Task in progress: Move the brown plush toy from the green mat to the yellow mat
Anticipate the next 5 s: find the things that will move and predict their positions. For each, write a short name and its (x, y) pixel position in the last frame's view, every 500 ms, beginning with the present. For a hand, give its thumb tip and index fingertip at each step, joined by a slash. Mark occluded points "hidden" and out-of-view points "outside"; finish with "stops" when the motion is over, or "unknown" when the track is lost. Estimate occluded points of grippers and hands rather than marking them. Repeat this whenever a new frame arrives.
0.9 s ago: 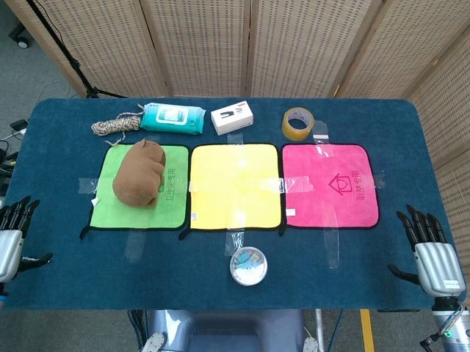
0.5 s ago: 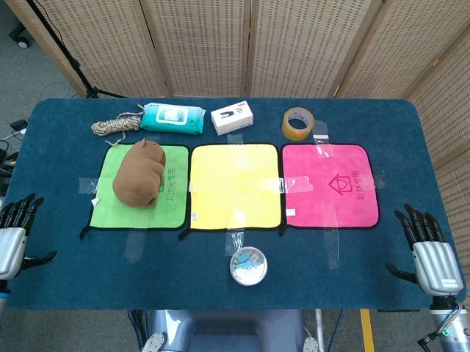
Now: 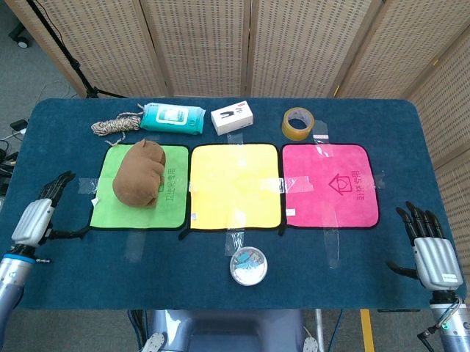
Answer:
brown plush toy: (140, 174) (140, 174) (140, 174) (142, 175) (164, 181) (177, 183) (166, 182) (167, 182) (171, 183) (201, 190) (218, 193)
left robot hand: (88, 229)/(75, 174) (107, 191)/(89, 143) (137, 184)/(123, 142) (150, 180)/(136, 145) (176, 189)/(167, 148) (217, 199)/(211, 151) (178, 177)/(165, 132) (140, 177)/(128, 140) (170, 196)/(159, 160) (203, 202)/(195, 161) (228, 203)/(220, 161)

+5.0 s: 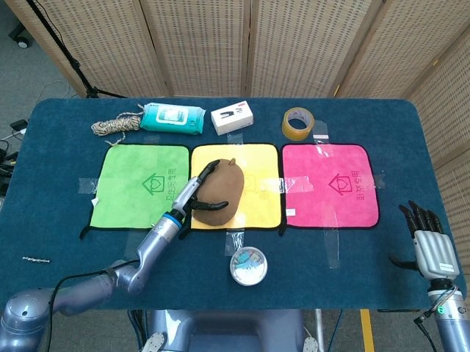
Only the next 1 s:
left robot hand: (228, 203)/(220, 161) (199, 193)/(191, 142) (120, 211)/(112, 156)

